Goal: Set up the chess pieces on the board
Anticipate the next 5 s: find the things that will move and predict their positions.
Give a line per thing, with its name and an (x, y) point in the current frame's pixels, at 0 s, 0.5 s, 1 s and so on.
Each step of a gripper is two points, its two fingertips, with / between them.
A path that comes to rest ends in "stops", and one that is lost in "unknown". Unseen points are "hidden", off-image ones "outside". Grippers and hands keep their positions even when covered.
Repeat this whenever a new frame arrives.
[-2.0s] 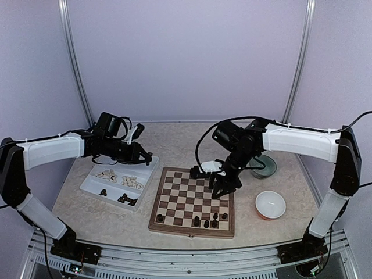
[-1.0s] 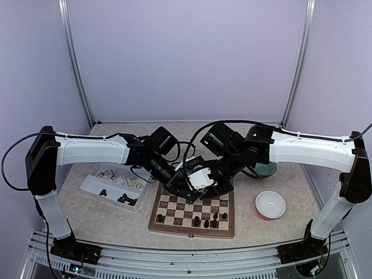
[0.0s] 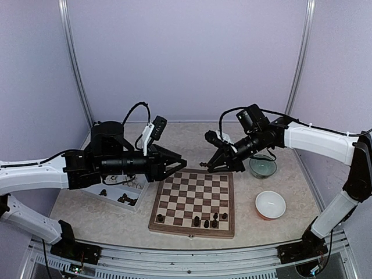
dark chess queen: (205, 164) (204, 164) (205, 164) (207, 163) (185, 187) hidden hidden hidden hidden hidden (187, 220)
robot's left gripper: (180, 157)/(186, 163) (198, 160)/(205, 165) (202, 160)/(206, 163) (204, 159)/(206, 161) (183, 192)/(186, 194) (182, 221)/(184, 223) (188, 217)/(190, 219) (187, 216)/(189, 218) (185, 215)/(189, 220) (176, 201)/(185, 208) (108, 185)/(119, 184)
robot's right gripper: (209, 171)/(208, 168) (208, 169)/(206, 167) (208, 169)/(206, 167) (210, 172)/(207, 166) (237, 164)/(237, 152) stops

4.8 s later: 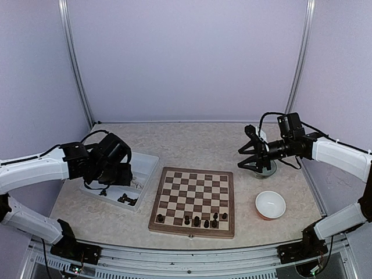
dark chess bishop: (123, 198) (123, 198) (123, 194) (108, 190) (106, 190) (107, 190) (107, 188) (113, 175) (144, 157) (170, 143) (175, 137)
robot's left gripper: (121, 177)/(132, 177) (114, 192)/(123, 191) (121, 193)/(127, 194) (102, 185)/(113, 183) (97, 190)/(106, 188) (101, 189)/(108, 187) (104, 189)/(107, 188) (107, 174)/(110, 173) (148, 150)/(150, 148) (170, 141)/(172, 138) (174, 137)/(175, 134)
robot's right gripper: (239, 165)/(240, 152) (239, 167)/(239, 155) (238, 170)/(238, 158) (238, 170)/(237, 158) (237, 169)/(236, 158) (236, 171)/(235, 161) (234, 173)/(232, 163) (222, 169)/(220, 158) (191, 137)/(194, 125) (171, 148)/(176, 137) (173, 143)/(177, 135)

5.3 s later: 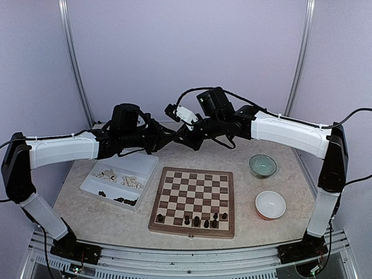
dark chess bishop: (176, 137) (176, 137) (177, 152) (176, 178) (175, 204) (177, 216) stops
robot's left gripper: (174, 137)/(175, 134) (173, 137)/(175, 134) (151, 139)/(157, 132) (113, 136)/(122, 133) (100, 146)/(109, 144) (98, 144)/(107, 141) (98, 144)/(107, 141) (98, 144)/(107, 141) (110, 169)/(119, 166) (101, 192)/(110, 190) (94, 187)/(101, 186)
robot's right gripper: (174, 140)/(176, 136) (175, 138)/(177, 135) (177, 150)/(178, 148) (175, 175)/(175, 172) (177, 207)/(176, 204) (178, 217)/(177, 214) (179, 220)/(176, 214) (177, 218)/(172, 209) (206, 164)/(204, 154) (215, 172)/(213, 161) (213, 175)/(211, 165)

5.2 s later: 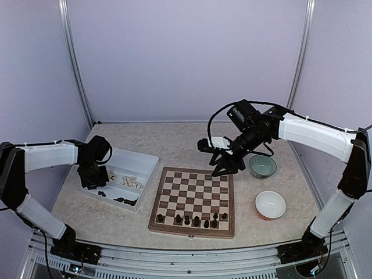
dark chess pawn: (103, 194) (103, 194) (107, 191) (136, 195) (162, 200) (163, 205) (162, 208) stops
robot's left gripper: (96, 187)/(102, 186) (99, 192)/(104, 191) (105, 191)/(107, 190) (140, 174)/(142, 174) (162, 196)/(164, 197) (164, 202)/(166, 202) (162, 205)/(164, 205) (161, 205)/(165, 207) (161, 206)/(165, 208) (127, 182)/(136, 182) (117, 195)/(126, 196)
robot's right gripper: (213, 175)/(211, 165) (213, 176)/(211, 166) (213, 177)/(211, 167) (213, 176)/(211, 167) (214, 179)/(212, 169) (214, 179)/(212, 169) (214, 179)/(212, 169) (214, 179)/(213, 169) (214, 179)/(213, 170) stops

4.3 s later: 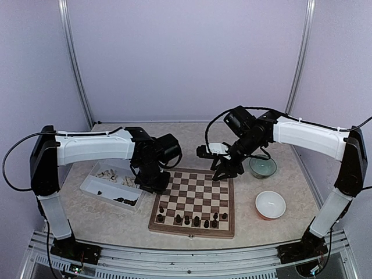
dark chess knight: (129, 202) (129, 202) (129, 202) (129, 202) (129, 202) (129, 202) (130, 192) (128, 193) (128, 193) (124, 197) (126, 200)
robot's left gripper: (153, 192)/(161, 194) (115, 196)/(124, 196) (118, 197)/(125, 198) (121, 197)/(123, 197) (126, 192)/(133, 193) (128, 201)/(136, 203) (120, 190)/(128, 191) (119, 189)/(127, 189) (120, 192)/(128, 192) (119, 196)/(127, 197) (124, 197)/(132, 198)

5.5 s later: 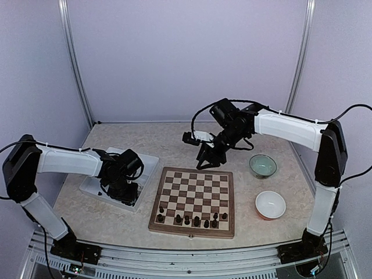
dark chess knight: (128, 202) (137, 183) (148, 171) (163, 160) (169, 158) (167, 145) (168, 138) (178, 143) (179, 143) stops
robot's left gripper: (128, 199)/(131, 200) (129, 185)/(131, 186) (143, 178)/(145, 178) (160, 165)/(162, 165) (167, 163)/(169, 163) (163, 152)/(165, 152) (164, 144)/(166, 144) (175, 148)/(177, 148) (177, 150)/(178, 150) (175, 148)/(177, 148) (177, 151)/(179, 151)
robot's right gripper: (198, 169)/(198, 161) (172, 174)/(173, 168) (168, 173)/(168, 169) (176, 175)/(170, 182) (182, 150)/(173, 158) (211, 99)/(215, 97) (188, 147)/(182, 151) (184, 144)/(178, 151) (184, 144)/(179, 148) (187, 140)/(184, 143) (188, 139)/(183, 145)

